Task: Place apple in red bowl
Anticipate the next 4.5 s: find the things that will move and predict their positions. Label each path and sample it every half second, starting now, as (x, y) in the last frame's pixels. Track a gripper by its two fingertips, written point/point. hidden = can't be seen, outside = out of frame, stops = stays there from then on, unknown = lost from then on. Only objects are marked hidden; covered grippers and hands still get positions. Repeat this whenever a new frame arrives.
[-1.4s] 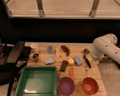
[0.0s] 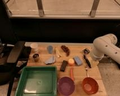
yellow-red apple: (71, 62) (71, 62) (71, 62) (71, 62) (71, 62) (71, 62) (73, 61) (75, 61) (80, 62) (89, 67)
robot's right gripper: (92, 68)/(89, 56) (92, 68)/(89, 56) (92, 67)/(89, 56) (83, 65)/(80, 55) (74, 64)/(71, 55) (73, 65)/(69, 57) (72, 67)/(69, 60) (72, 63)/(71, 61) (79, 63)/(79, 62) (90, 70)/(89, 69)

